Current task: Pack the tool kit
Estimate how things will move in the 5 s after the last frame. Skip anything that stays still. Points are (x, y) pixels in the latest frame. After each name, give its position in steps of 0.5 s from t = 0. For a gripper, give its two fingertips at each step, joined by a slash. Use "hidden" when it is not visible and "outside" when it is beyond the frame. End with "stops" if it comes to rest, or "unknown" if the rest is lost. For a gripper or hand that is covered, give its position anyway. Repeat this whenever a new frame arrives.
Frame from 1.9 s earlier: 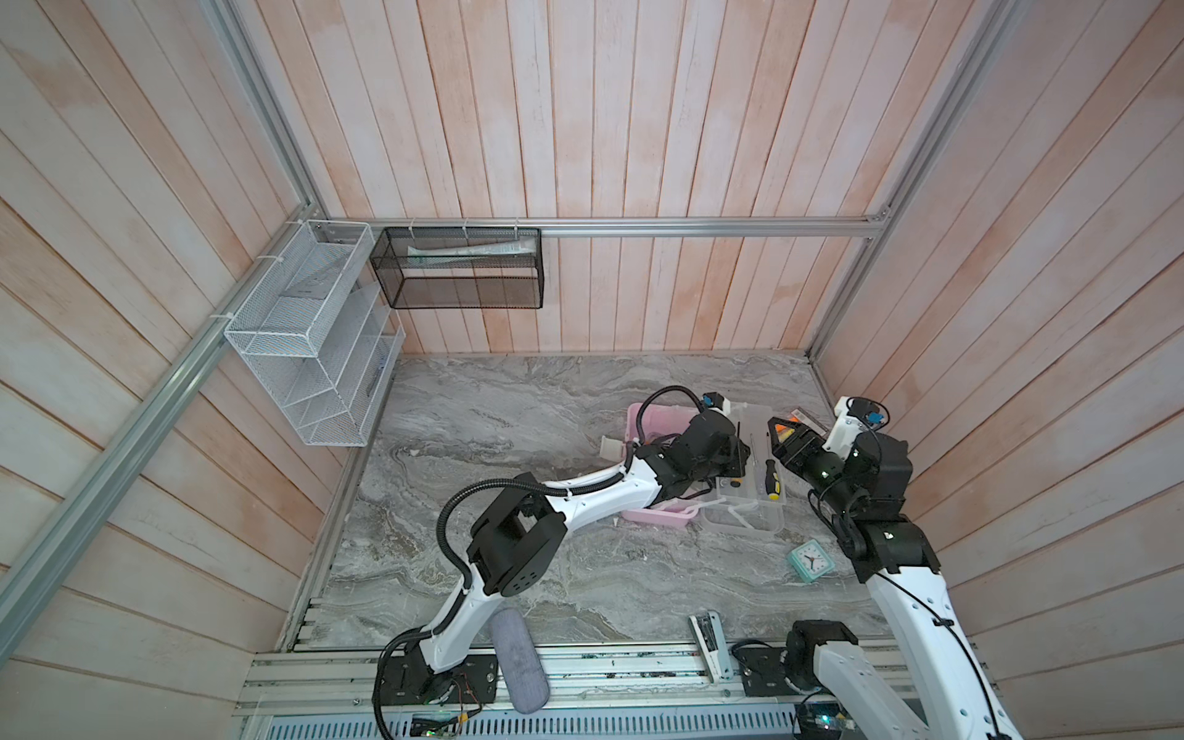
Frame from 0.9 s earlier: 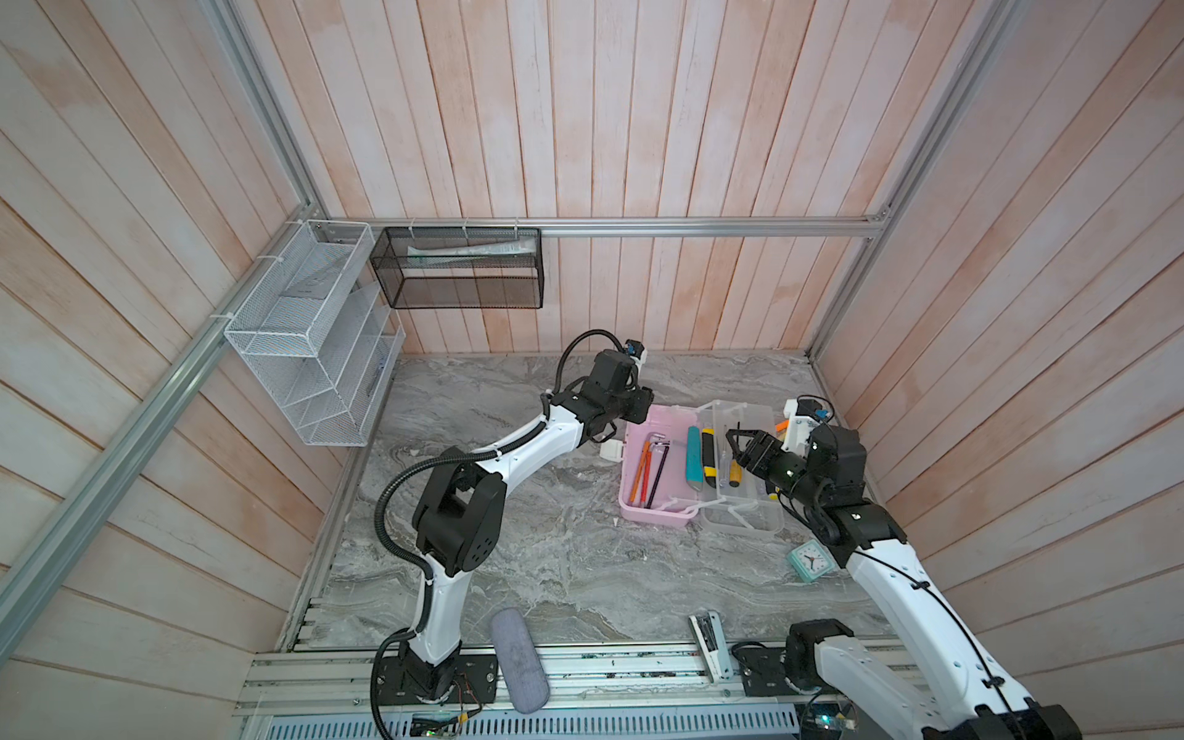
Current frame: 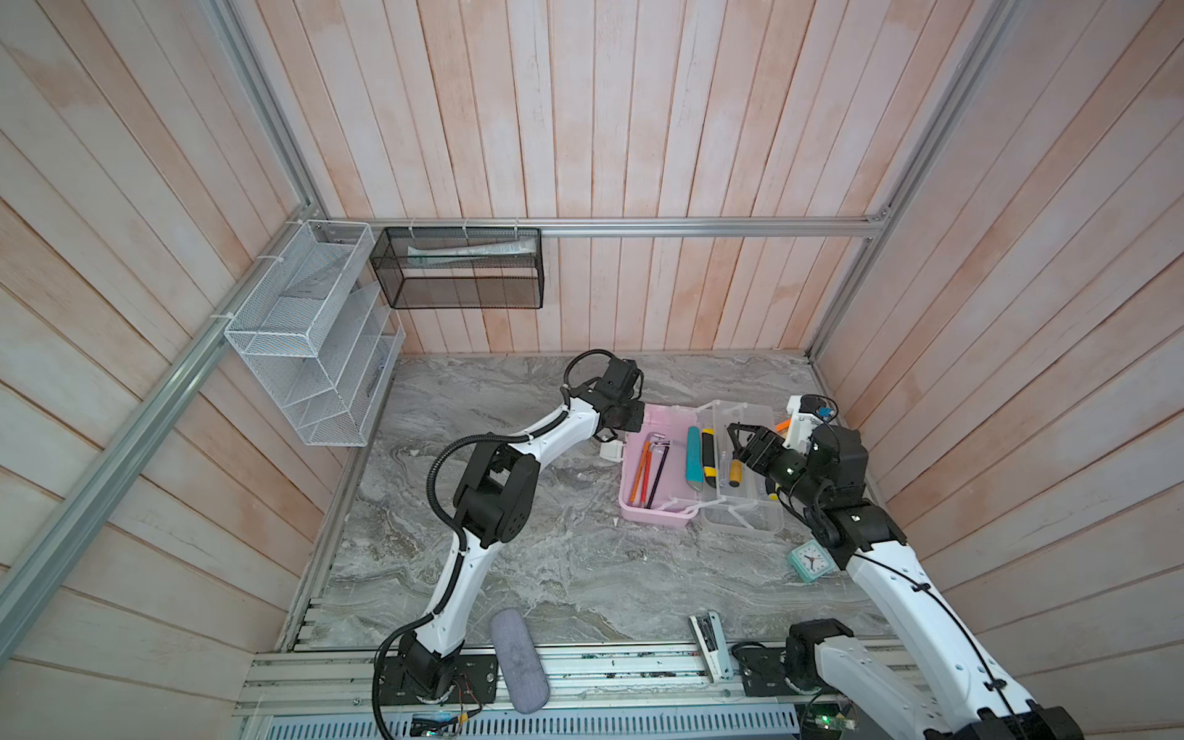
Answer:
pink toolbox with clear lid: (699, 464) (681, 474) (640, 468) (635, 465) (635, 465) (636, 466) (638, 466) (640, 466) (641, 466) (635, 461) (624, 458)
robot's left gripper: (628, 416)/(636, 417) (624, 417)/(626, 417) (569, 426)/(571, 426) (564, 426)/(566, 426) (564, 426)/(567, 426) (564, 428)/(566, 428) (565, 428)/(567, 428) (570, 429)/(572, 428) (572, 429)/(574, 429) stops
robot's right gripper: (731, 426)/(747, 436) (728, 427)/(745, 437) (747, 433)/(761, 444) (721, 485)/(730, 491) (707, 503)/(716, 508) (715, 505)/(725, 510) (712, 507)/(719, 511) (715, 509)/(716, 509) (717, 508)/(718, 508) (717, 474)/(719, 474) (639, 450)/(647, 450)

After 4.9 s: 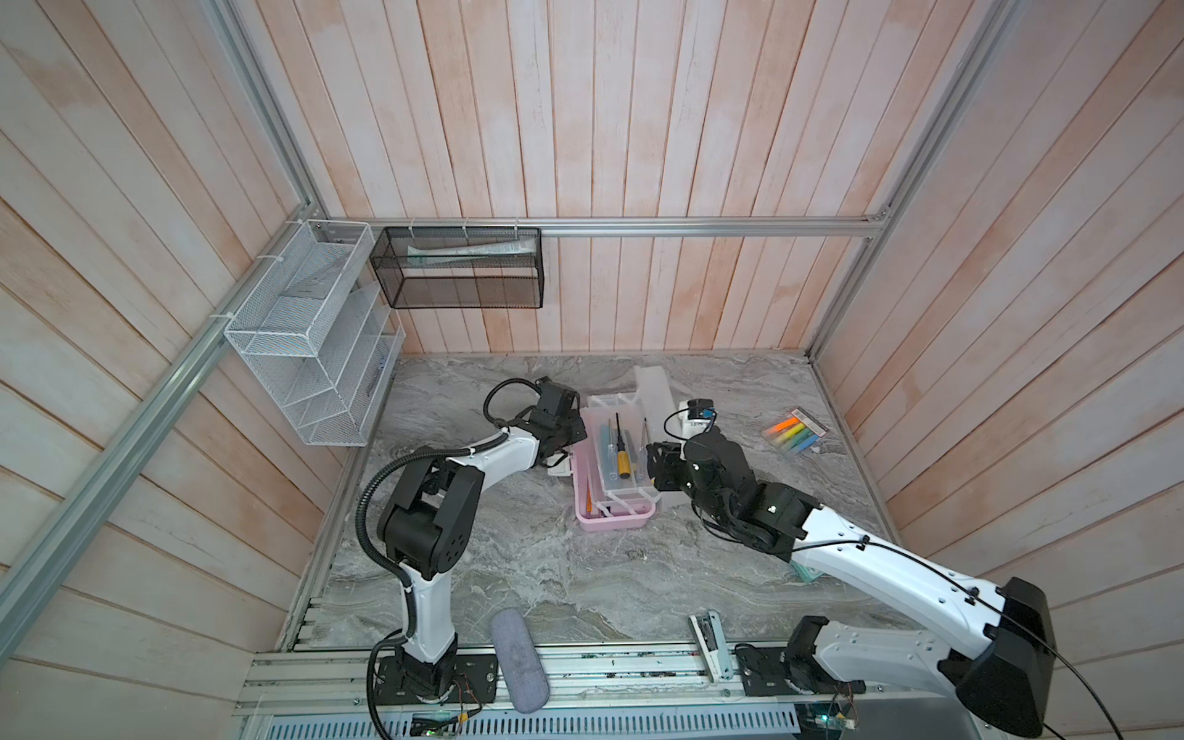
pink toolbox with clear lid: (622, 455) (638, 474) (635, 479) stops
robot's left gripper: (573, 428)/(576, 428) (595, 439)/(597, 439) (568, 417)/(582, 411) (555, 447)/(573, 442) (565, 456)/(580, 453) (568, 470)/(580, 467) (572, 479)/(576, 477) stops
robot's right gripper: (653, 446)/(660, 446) (635, 446)/(645, 446) (652, 466)/(662, 467) (660, 467)/(670, 469) (658, 463)/(666, 465) (656, 461)/(663, 463) stops

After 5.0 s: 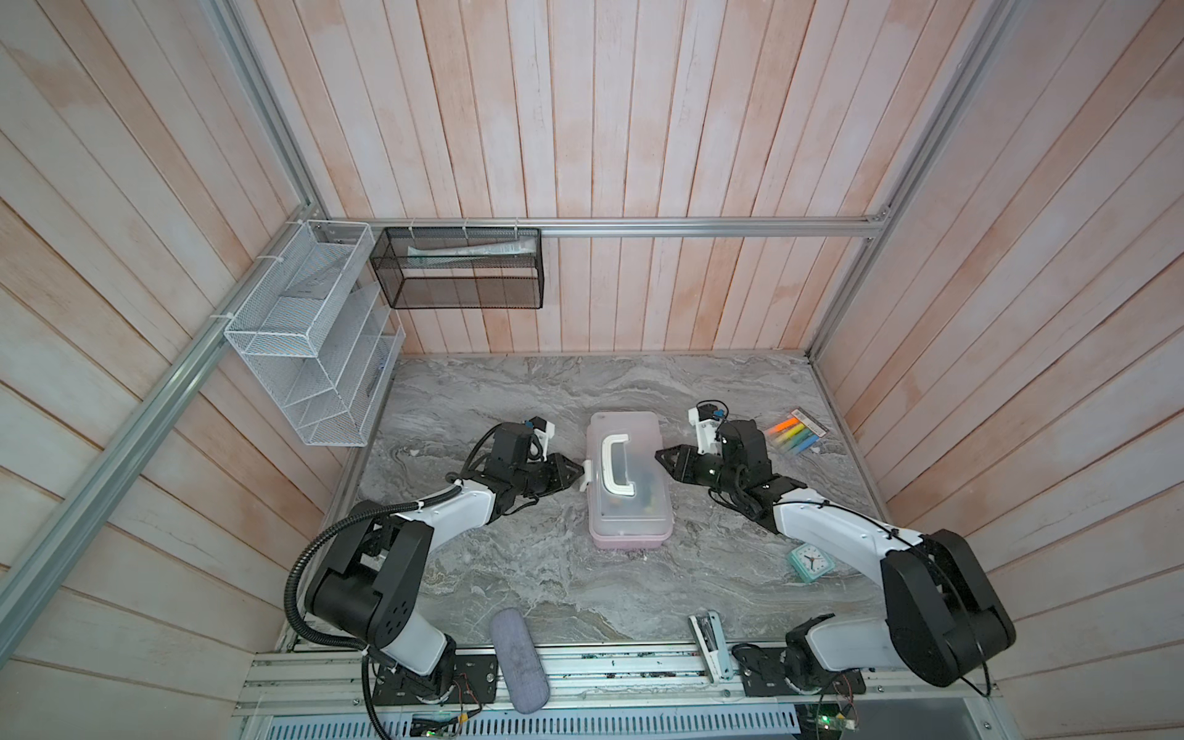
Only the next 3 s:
robot's left gripper: (577, 475)/(584, 472) (583, 478)/(591, 475) (585, 477)/(592, 474) (561, 460)/(585, 450) (483, 437)/(527, 438) (431, 441)/(478, 437) (424, 455)/(469, 448)
robot's right gripper: (655, 455)/(662, 457) (656, 454)/(662, 456) (655, 454)/(661, 455) (668, 440)/(675, 443) (712, 407)/(753, 414) (749, 433)/(796, 440) (766, 457)/(812, 467)

